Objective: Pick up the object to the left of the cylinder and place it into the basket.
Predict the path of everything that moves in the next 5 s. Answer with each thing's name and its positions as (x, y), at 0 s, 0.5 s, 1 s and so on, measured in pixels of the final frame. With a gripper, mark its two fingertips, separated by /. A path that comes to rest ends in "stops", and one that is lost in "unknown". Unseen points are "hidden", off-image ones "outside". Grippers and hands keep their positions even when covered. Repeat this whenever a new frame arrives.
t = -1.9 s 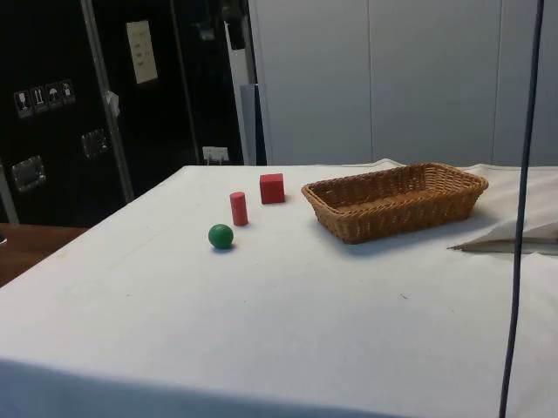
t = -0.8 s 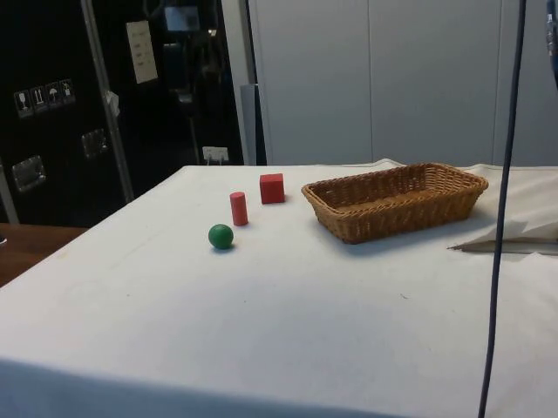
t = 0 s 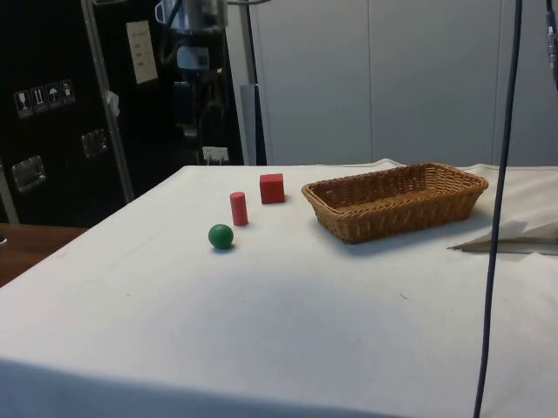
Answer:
robot gripper: (191, 142)/(214, 130) (195, 169)/(216, 154) (198, 190)/(218, 172) (200, 205)/(220, 184) (202, 218)/(222, 195) (204, 231)/(224, 207) (207, 241)/(225, 216) (210, 251)/(227, 225) (211, 257)/(228, 230) (211, 258)/(228, 231) (212, 255)/(222, 239)

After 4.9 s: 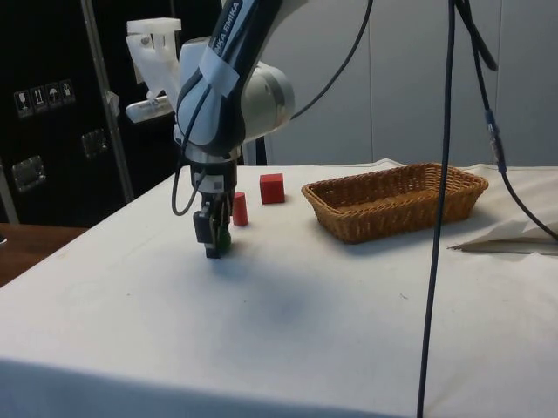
green ball: (219, 239) (216, 233) (208, 206) (215, 184) (235, 174) (256, 169) (279, 165) (299, 162) (312, 164) (325, 167) (337, 169)
robot gripper: (213, 256)/(222, 240) (210, 251)/(220, 235) (201, 221)/(212, 208) (208, 199)/(219, 187) (228, 190)/(238, 179) (249, 184)/(259, 173) (273, 179)/(281, 168) (295, 176)/(300, 166) (310, 179)/(312, 168) (326, 181)/(324, 171) (339, 184)/(335, 173)

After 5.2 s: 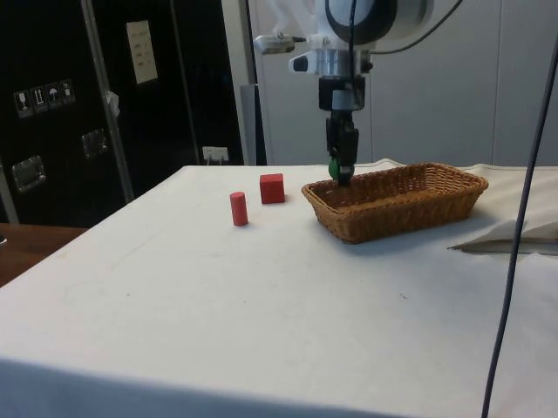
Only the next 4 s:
green ball: (341, 170) (352, 175) (362, 180) (373, 185) (374, 196) (364, 196) stops
robot gripper: (344, 185)/(339, 174) (356, 190)/(350, 179) (367, 195)/(360, 183) (378, 200)/(371, 188) (381, 202)/(364, 182) (371, 196)/(356, 177) (346, 187)/(334, 167) (322, 178)/(312, 158) (303, 171)/(295, 152)

